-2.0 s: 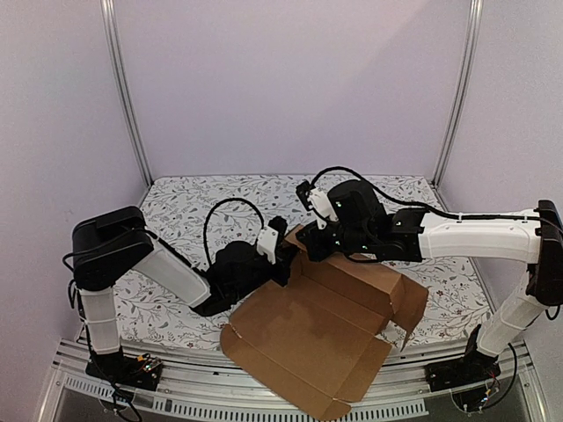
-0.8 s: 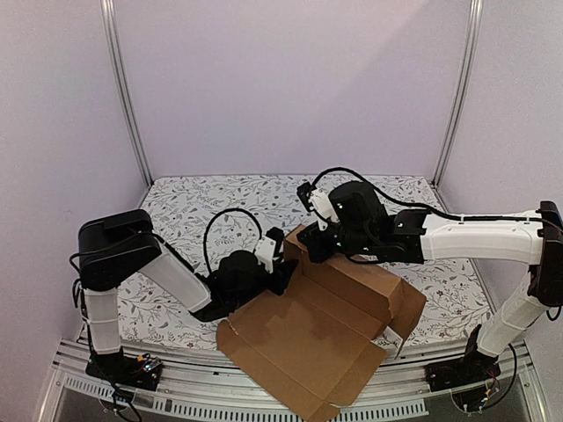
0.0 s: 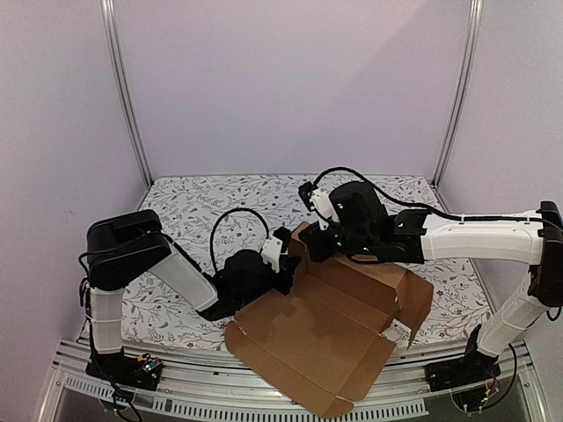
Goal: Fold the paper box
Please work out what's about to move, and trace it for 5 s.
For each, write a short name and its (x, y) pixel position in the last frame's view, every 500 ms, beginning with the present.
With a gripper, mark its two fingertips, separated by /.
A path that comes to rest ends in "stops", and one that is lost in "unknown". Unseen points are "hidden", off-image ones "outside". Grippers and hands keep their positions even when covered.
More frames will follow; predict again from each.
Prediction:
brown cardboard box: (322, 320) (315, 318) (306, 307) (300, 300) (299, 300) (299, 300) (300, 299) (302, 292) (293, 286) (287, 283) (288, 281)
robot's left gripper: (298, 257)/(299, 258) (290, 257)/(291, 257) (257, 246)/(258, 246) (242, 258)/(244, 258) (241, 262)/(242, 262) (241, 263)/(242, 263) (242, 263)/(243, 263) (245, 257)/(246, 257) (236, 259)/(238, 259) (231, 256)/(232, 256) (231, 253)/(232, 253)
robot's right gripper: (300, 237)/(300, 237) (299, 238)/(311, 232) (349, 215)/(362, 209) (368, 230)/(369, 230) (363, 232)/(363, 232) (348, 238)/(348, 238) (334, 237)/(335, 237) (345, 247)/(345, 247) (373, 254)/(373, 253) (358, 262)/(358, 262) (354, 250)/(355, 250)

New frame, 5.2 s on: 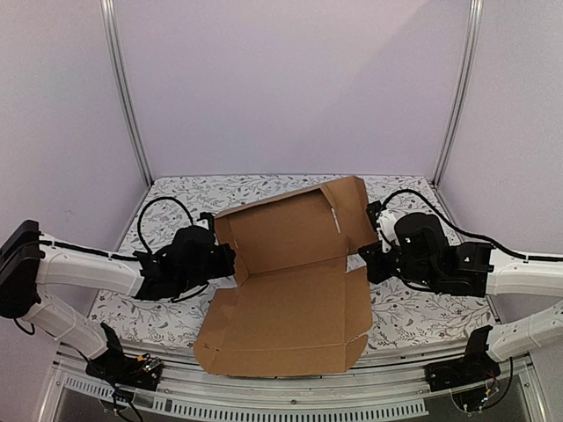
brown cardboard box: (289, 280) (287, 284) (284, 287) (281, 288) (280, 285) (284, 285) (288, 287) (294, 286) (289, 284) (272, 286) (260, 299)
robot's left gripper: (231, 253)/(232, 253) (233, 254)/(234, 254) (234, 254)/(235, 254) (228, 250)/(229, 250) (223, 250)/(224, 250) (226, 251)/(227, 250) (226, 255)/(227, 255) (231, 254)/(232, 254) (228, 254)/(229, 254) (216, 250)/(217, 249) (208, 252)/(209, 252)
robot's right gripper: (360, 250)/(360, 250) (350, 251)/(351, 250) (332, 259)/(332, 258) (337, 258)/(337, 258) (341, 265)/(342, 265) (349, 286)/(349, 286) (359, 292)/(360, 292) (353, 291)/(353, 291) (356, 285)/(361, 282) (362, 265)/(379, 251) (349, 263)/(372, 238)

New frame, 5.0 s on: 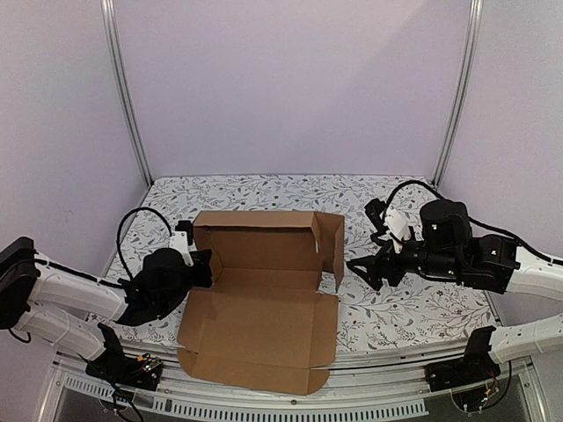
brown cardboard box: (260, 299) (262, 297) (262, 298) (261, 298) (258, 298) (256, 300) (256, 305) (258, 305) (263, 300) (271, 297) (277, 297)
robot's left gripper: (208, 252)/(209, 252) (210, 250)/(211, 250) (209, 249)/(210, 250) (209, 250)/(210, 250) (203, 250)/(204, 250) (197, 248)/(198, 248) (204, 255)/(205, 255) (211, 252)/(213, 252) (211, 252)/(212, 252) (214, 256)/(215, 256) (214, 259)/(215, 259)
robot's right gripper: (348, 264)/(371, 239) (329, 280)/(343, 248) (333, 278)/(345, 247) (347, 266)/(364, 235) (347, 270)/(364, 237) (337, 274)/(350, 243) (326, 273)/(337, 244) (314, 279)/(324, 253) (301, 276)/(318, 254) (302, 256)/(324, 241) (303, 242)/(321, 232)

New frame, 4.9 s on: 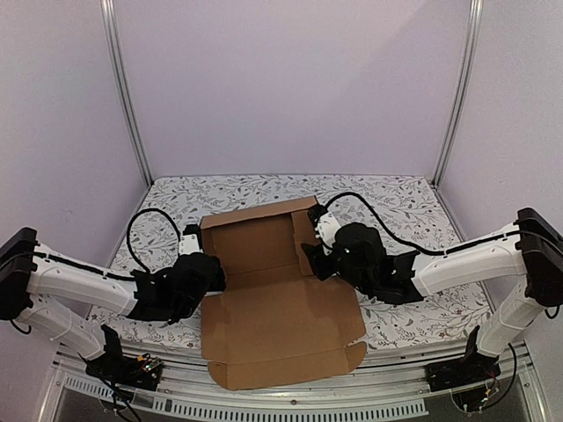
robot's right gripper: (302, 245)/(321, 234) (313, 233)/(317, 231) (311, 234)/(321, 230) (317, 233)/(318, 233) (311, 229)/(319, 225) (308, 212)/(320, 207) (315, 207)/(319, 205) (311, 238)/(331, 230) (323, 249)/(339, 244) (331, 250)/(333, 250) (325, 246)/(336, 244)

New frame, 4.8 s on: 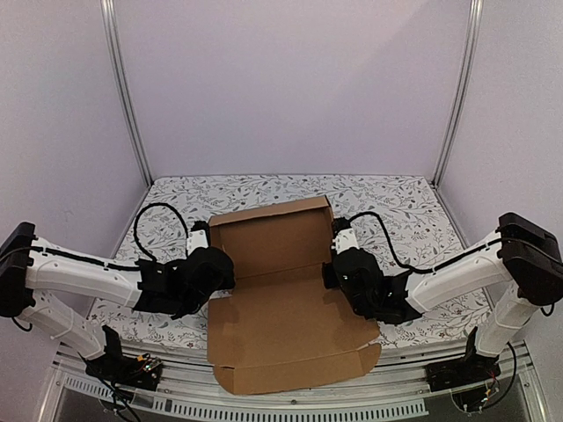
brown cardboard box: (284, 299) (284, 299) (284, 298) (284, 298) (282, 295) (289, 298) (302, 299) (342, 284) (372, 294) (357, 298) (345, 298)
robot's left gripper: (222, 260)/(223, 260) (223, 261)/(224, 261) (223, 260)/(224, 260) (224, 259)/(225, 259) (221, 260)/(231, 259) (212, 260)/(238, 256) (186, 249)/(219, 251) (175, 236)/(207, 241) (192, 249)/(222, 256) (229, 265)/(257, 272) (245, 277)/(271, 283)
robot's right gripper: (332, 248)/(333, 248) (322, 235)/(333, 233) (332, 229)/(333, 229) (332, 229)/(333, 229) (331, 229)/(332, 229) (330, 227)/(331, 227) (334, 221)/(335, 221) (327, 187)/(328, 187) (334, 239)/(334, 238) (329, 261)/(330, 256) (320, 262)/(324, 244)

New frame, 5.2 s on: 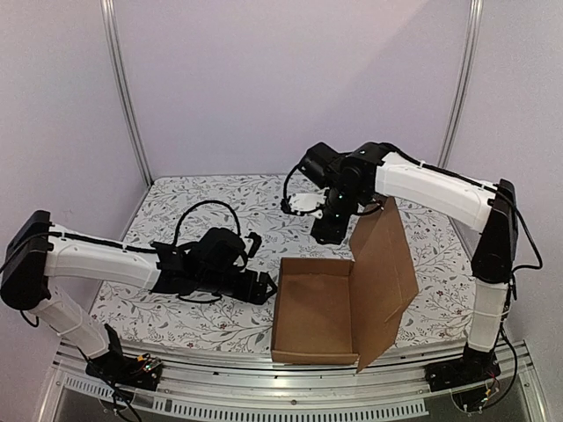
brown cardboard box: (343, 295) (343, 292) (343, 292) (343, 292) (357, 272) (351, 258) (335, 258) (331, 252) stops
robot's left gripper: (249, 282)/(275, 289) (260, 283)/(285, 290) (261, 284)/(285, 290) (259, 284)/(283, 288) (245, 272)/(270, 275) (204, 253)/(232, 254) (190, 257)/(218, 259) (203, 238)/(230, 244) (233, 224)/(259, 236) (243, 211)/(264, 224) (252, 204)/(263, 213)
robot's right gripper: (321, 243)/(327, 223) (363, 197)/(383, 175) (394, 208)/(420, 197) (387, 223)/(404, 220) (384, 207)/(384, 207) (351, 188)/(351, 188) (314, 203)/(314, 202) (315, 213)/(313, 185) (380, 219)/(393, 178) (407, 233)/(431, 204) (402, 230)/(428, 206)

